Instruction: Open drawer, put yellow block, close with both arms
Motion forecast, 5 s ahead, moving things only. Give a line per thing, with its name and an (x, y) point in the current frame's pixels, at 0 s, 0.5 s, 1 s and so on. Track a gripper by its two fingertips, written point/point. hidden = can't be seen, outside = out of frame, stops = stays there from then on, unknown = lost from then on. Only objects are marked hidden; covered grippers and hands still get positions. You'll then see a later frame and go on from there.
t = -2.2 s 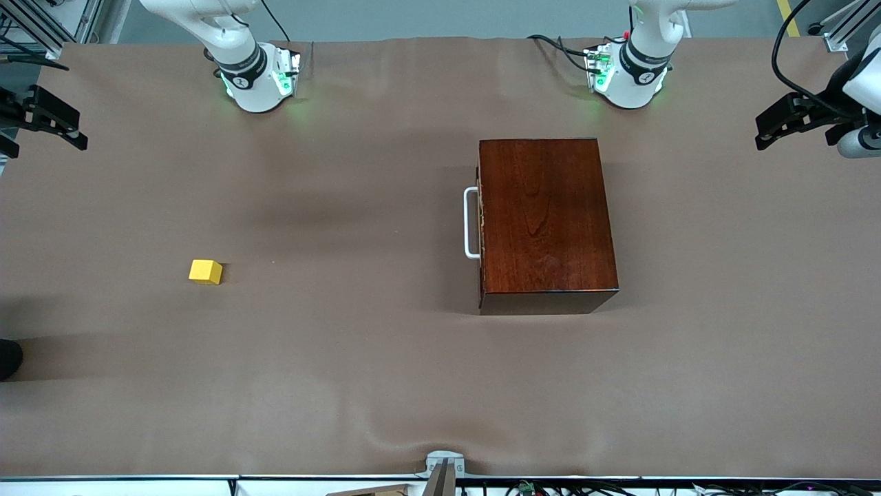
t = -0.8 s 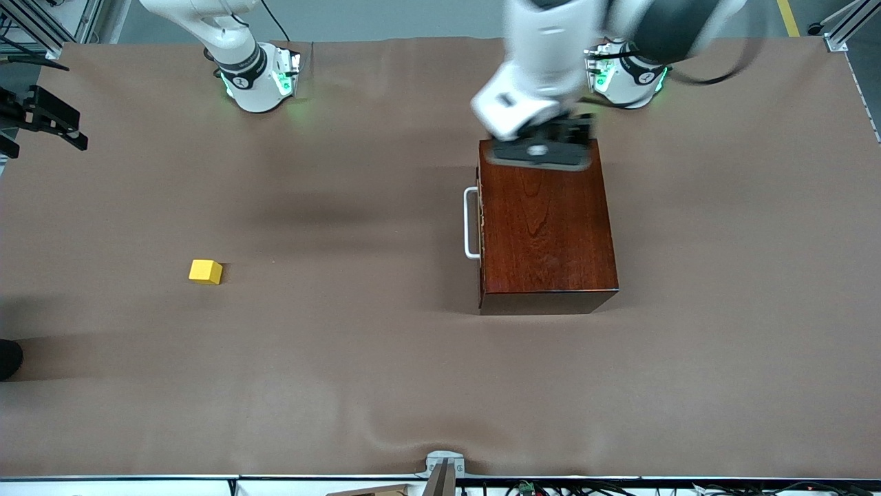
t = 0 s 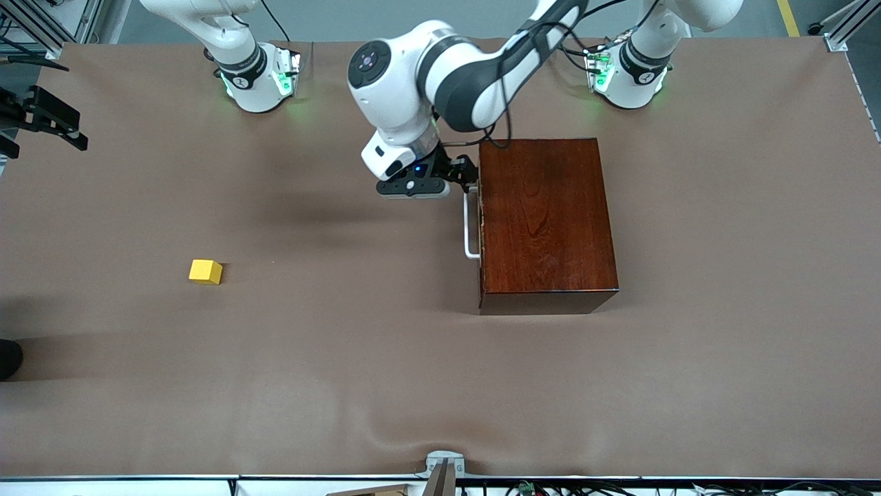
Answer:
wooden drawer with white handle: (535, 226) (535, 226) (535, 226) (535, 226) (535, 226) (535, 226) (535, 226) (532, 226) (526, 226) (516, 226) (507, 226)
robot's left gripper: (425, 190)/(465, 189) (427, 202)/(465, 200) (431, 211)/(467, 208) (432, 215)/(467, 210) (430, 218)/(466, 211) (432, 220)/(468, 213) (433, 222)/(468, 215) (430, 225)/(465, 216) (423, 224)/(459, 217) (409, 222)/(445, 216) (399, 221)/(436, 216)

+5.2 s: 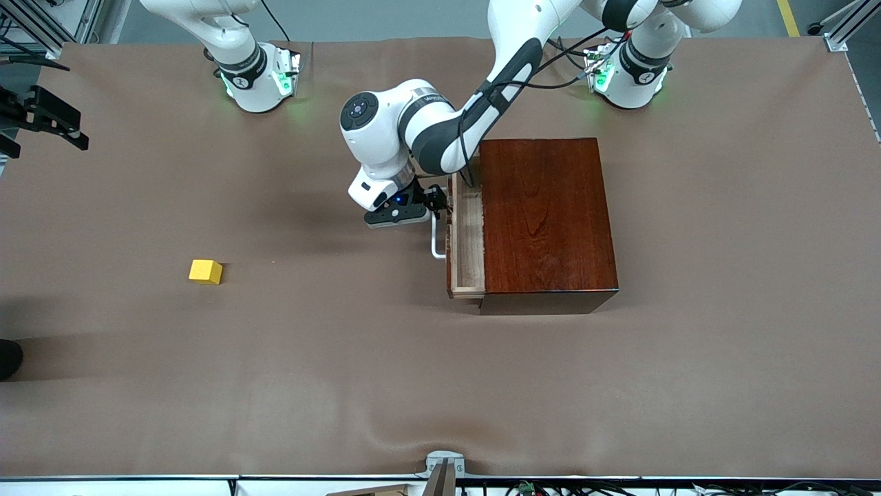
wooden drawer with white handle: (504, 226) (498, 226) (497, 226) (495, 226) (494, 226) (494, 226) (487, 226) stops
robot's left gripper: (399, 221)/(435, 216) (394, 221)/(431, 216) (392, 222)/(429, 217) (390, 222)/(427, 218) (387, 223)/(425, 219) (387, 224)/(424, 219) (380, 221)/(418, 217) (376, 220)/(414, 216) (369, 211)/(410, 207) (414, 180)/(465, 170) (535, 150)/(594, 137)
robot's right gripper: (21, 153)/(85, 145) (21, 153)/(85, 145) (21, 153)/(85, 145) (21, 153)/(85, 145) (21, 153)/(85, 145) (21, 153)/(84, 145) (21, 153)/(84, 145) (21, 153)/(84, 145) (20, 152)/(84, 145) (20, 153)/(84, 146) (16, 165)/(76, 161)

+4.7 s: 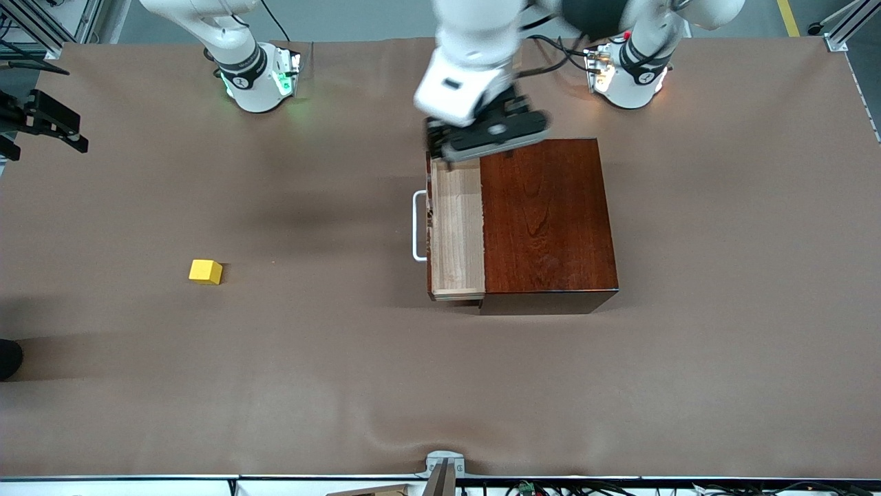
robot's left gripper: (448, 169)/(502, 156) (582, 146)/(644, 134) (706, 142)/(774, 137) (745, 135)/(810, 132) (746, 136)/(807, 132) (747, 128)/(807, 128) (746, 130)/(807, 130) (744, 131)/(805, 130) (723, 132)/(784, 132) stops
robot's right gripper: (21, 155)/(84, 147) (25, 177)/(83, 173) (66, 221)/(117, 217) (81, 262)/(130, 258) (124, 282)/(165, 281) (147, 279)/(185, 278) (165, 276)/(201, 275) (176, 272)/(211, 271) (188, 270)/(215, 270) stops

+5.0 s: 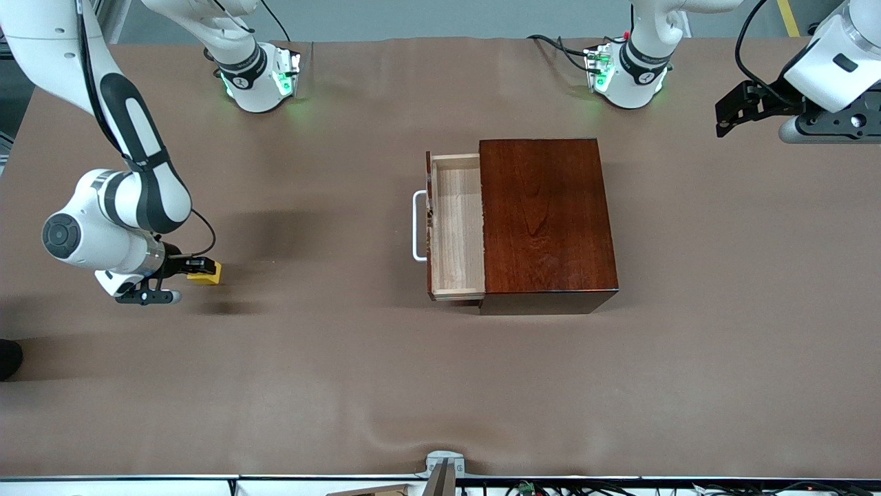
yellow block: (204, 271) (224, 262) (280, 244) (335, 227) (380, 212) (417, 202) (436, 202) (447, 206) (457, 211) stops
robot's left gripper: (720, 132)/(781, 133) (717, 132)/(778, 133) (716, 132)/(777, 133) (716, 132)/(777, 133) (714, 132)/(775, 133) (711, 132)/(771, 133) (707, 133)/(767, 136) (706, 134)/(766, 137) (706, 135)/(766, 137) (705, 134)/(766, 137) (686, 130)/(747, 133)
robot's right gripper: (191, 270)/(211, 270) (211, 259)/(231, 262) (254, 243)/(275, 251) (327, 219)/(345, 234) (373, 203)/(387, 222) (413, 192)/(423, 213) (442, 188)/(451, 209) (449, 195)/(456, 216) (455, 202)/(461, 223) (455, 199)/(464, 229) (444, 193)/(454, 233)

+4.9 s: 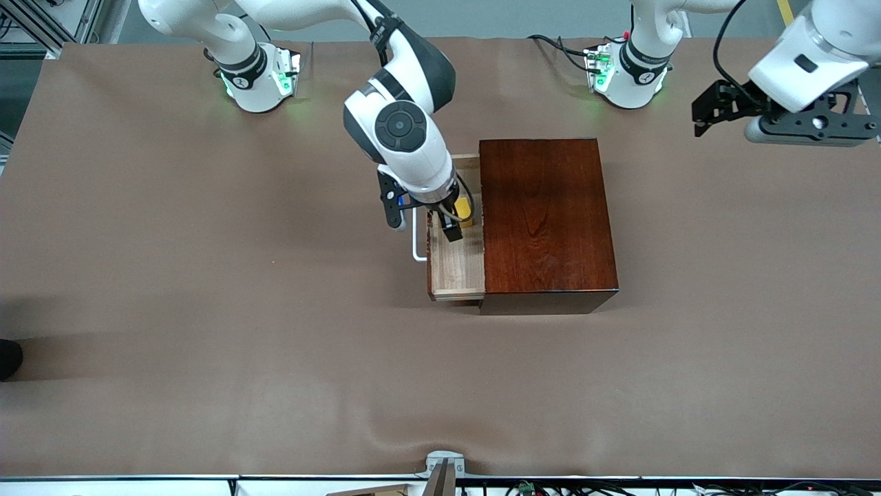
wooden drawer with white handle: (485, 226) (485, 226) (485, 226) (485, 226) (485, 226) (485, 226) (485, 226) (485, 226) (485, 226) (494, 226) (508, 226)
yellow block: (458, 212) (458, 212) (458, 212) (458, 212) (458, 212) (458, 212) (458, 212) (458, 212) (458, 212) (469, 212) (483, 212)
robot's left gripper: (698, 132)/(758, 135) (626, 132)/(685, 134) (568, 145)/(624, 143) (449, 171)/(497, 159) (383, 205)/(422, 185) (368, 226)/(397, 200) (378, 233)/(399, 204) (383, 238)/(403, 208) (387, 240)/(407, 210) (399, 241)/(418, 210) (411, 243)/(428, 210)
robot's right gripper: (446, 194)/(456, 232) (427, 209)/(435, 252) (378, 224)/(387, 269) (313, 235)/(327, 281) (256, 230)/(276, 273) (205, 210)/(234, 249) (147, 183)/(185, 211) (92, 159)/(144, 169) (52, 153)/(110, 152) stops

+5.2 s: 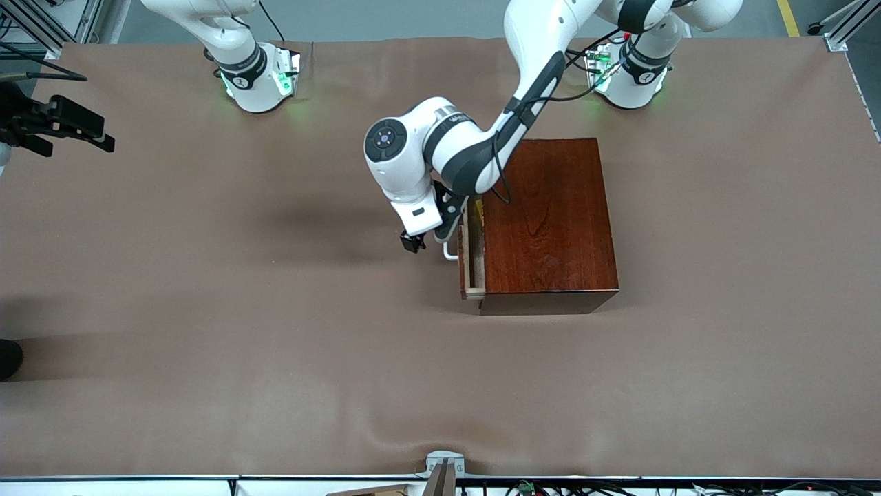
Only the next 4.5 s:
wooden drawer with white handle: (515, 226) (526, 226) (532, 226) stops
robot's left gripper: (421, 245)/(437, 212) (438, 251)/(452, 216) (446, 255)/(458, 219) (429, 243)/(447, 207) (485, 195)/(517, 157) (606, 180)/(653, 149) (722, 181)/(780, 167) (736, 178)/(792, 170) (742, 140)/(798, 138) (746, 138)/(804, 138)
robot's right gripper: (54, 151)/(111, 146) (53, 153)/(110, 148) (52, 154)/(110, 149) (52, 154)/(110, 150) (49, 155)/(107, 151) (50, 160)/(107, 156) (47, 160)/(104, 157) (36, 159)/(95, 158) stops

